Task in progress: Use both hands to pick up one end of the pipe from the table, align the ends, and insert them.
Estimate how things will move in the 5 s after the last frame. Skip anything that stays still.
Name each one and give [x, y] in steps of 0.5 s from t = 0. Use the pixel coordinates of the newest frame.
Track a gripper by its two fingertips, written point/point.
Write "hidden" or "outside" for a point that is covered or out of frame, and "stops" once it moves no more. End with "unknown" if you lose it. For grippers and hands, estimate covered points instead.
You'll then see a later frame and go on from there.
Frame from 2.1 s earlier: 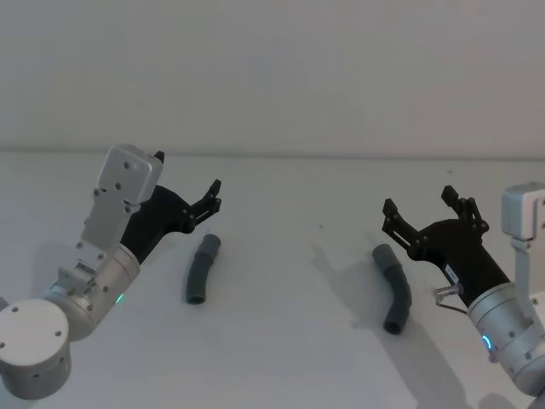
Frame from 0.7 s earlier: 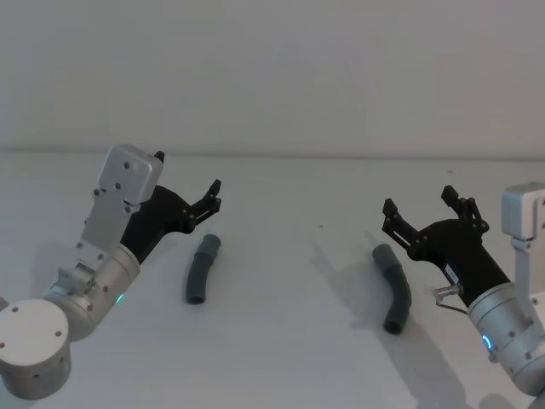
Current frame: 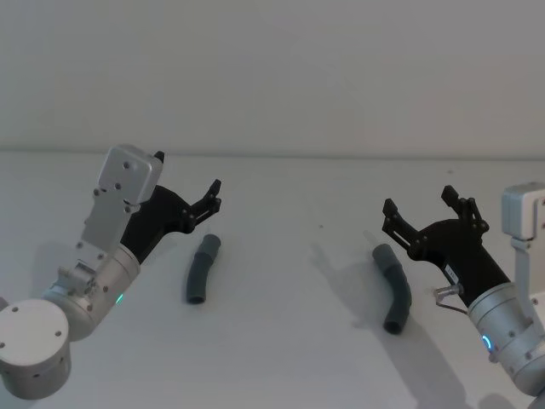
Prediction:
robot's left gripper: [164, 155]/[217, 185] [164, 155]/[217, 185] [166, 158]/[219, 188] [166, 180]/[218, 208] [163, 207]/[214, 233] [164, 218]/[215, 244] [170, 227]/[219, 253] [175, 234]/[222, 260] [178, 239]/[226, 265] [183, 240]/[230, 264] [190, 241]/[236, 262]

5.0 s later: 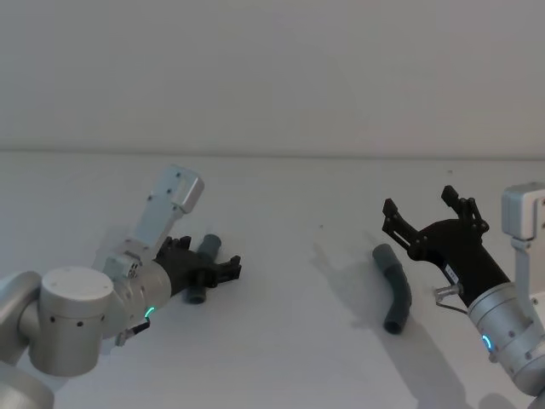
robot's left gripper: [190, 241]/[236, 262] [193, 241]/[239, 261] [204, 244]/[231, 256] [209, 247]/[225, 254] stops
robot's right gripper: [389, 200]/[446, 186] [389, 200]/[446, 186] [389, 200]/[446, 186] [389, 200]/[446, 186] [389, 200]/[446, 186] [389, 200]/[446, 186] [389, 200]/[446, 186] [389, 200]/[446, 186] [383, 204]/[439, 192] [371, 222]/[425, 213] [371, 246]/[424, 238]

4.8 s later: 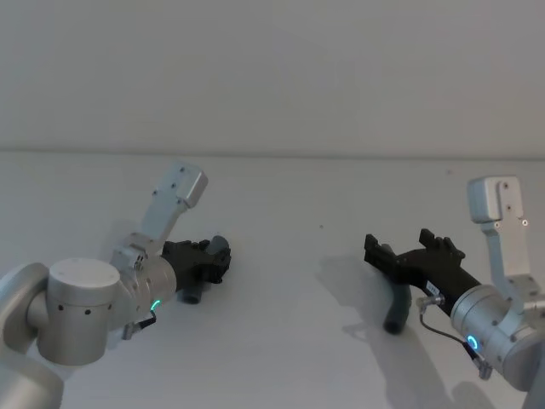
gray hose with white connector: [207, 263] [207, 263] [207, 263] [207, 263] [207, 263] [207, 263] [207, 263] [207, 263] [207, 263] [210, 261] [219, 239]
gray hose with wide socket: [395, 287] [395, 287] [395, 287] [395, 287] [395, 287] [395, 287] [395, 287] [395, 288] [394, 289] [393, 284] [396, 256]
robot's left gripper: [209, 247]/[225, 254] [209, 247]/[225, 254] [209, 247]/[225, 254] [209, 247]/[225, 254] [209, 247]/[225, 254] [209, 247]/[225, 254] [209, 247]/[225, 254] [209, 247]/[225, 254] [209, 247]/[225, 254] [211, 245]/[228, 252] [221, 223]/[237, 231]
robot's right gripper: [369, 237]/[423, 229] [371, 255]/[425, 247] [372, 267]/[426, 261] [375, 274]/[428, 268] [373, 281]/[426, 273] [371, 285]/[424, 276] [372, 287]/[419, 279] [383, 286]/[407, 281] [391, 285]/[400, 283] [391, 281]/[399, 280] [392, 249]/[400, 247]

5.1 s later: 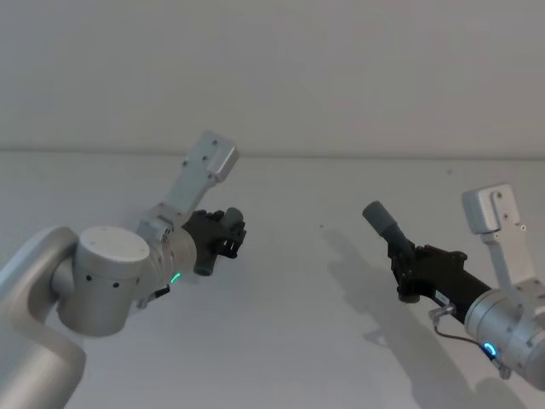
gray hose with white connector: [221, 234] [224, 226] [214, 228] [208, 230] [216, 232] [229, 243] [239, 262] [243, 275] [243, 285] [243, 292] [246, 293]
gray hose with wide socket: [397, 250] [400, 248] [401, 270] [402, 283] [401, 294] [396, 305] [392, 311] [390, 314] [387, 317] [385, 320] [381, 321]
robot's left gripper: [224, 216]/[240, 225] [231, 209]/[246, 220] [222, 211]/[237, 223] [219, 212]/[233, 226] [229, 213]/[241, 228] [251, 228]/[260, 244] [266, 254]/[270, 272] [266, 268]/[268, 287] [266, 280]/[267, 300] [267, 285]/[268, 304] [270, 286]/[272, 305]
robot's right gripper: [393, 244]/[401, 241] [396, 242]/[403, 237] [398, 272]/[404, 265] [398, 283]/[403, 275] [397, 296]/[401, 287] [391, 308]/[395, 298] [388, 310]/[392, 300] [386, 318]/[389, 308] [383, 321]/[386, 310] [381, 321]/[384, 311] [378, 323]/[381, 313]

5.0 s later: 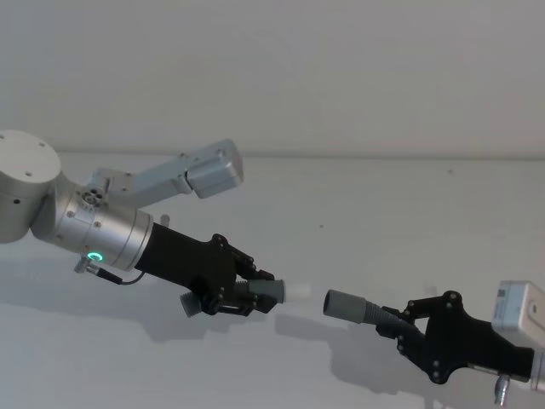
gray hose with wide socket: [381, 321] [378, 317] [375, 319] [373, 322] [372, 325] [373, 327] [374, 325] [374, 323] [372, 321] [369, 318] [367, 316]
robot's left gripper: [270, 286]/[272, 305] [273, 286]/[274, 305] [274, 287]/[275, 305] [274, 290]/[275, 309] [274, 292]/[275, 311] [277, 293]/[278, 312] [279, 293]/[280, 312] [272, 281]/[274, 300] [270, 276]/[273, 295] [272, 277]/[275, 296] [273, 282]/[275, 300]
robot's right gripper: [378, 323]/[381, 313] [374, 320]/[377, 309] [370, 321]/[373, 311] [368, 319]/[371, 309] [368, 325]/[371, 315] [369, 329]/[372, 319] [369, 326]/[372, 316] [370, 324]/[373, 314] [368, 322]/[371, 312] [364, 320]/[367, 310] [363, 316]/[366, 306]

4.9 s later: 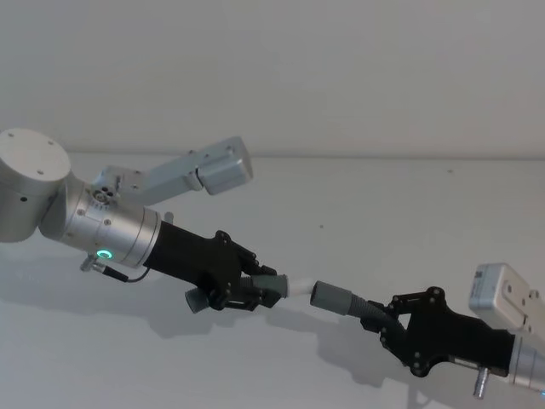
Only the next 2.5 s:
gray hose with white connector: [250, 289] [252, 292] [257, 292] stops
robot's left gripper: [273, 281]/[275, 299] [274, 285]/[277, 303] [280, 285]/[282, 304] stops

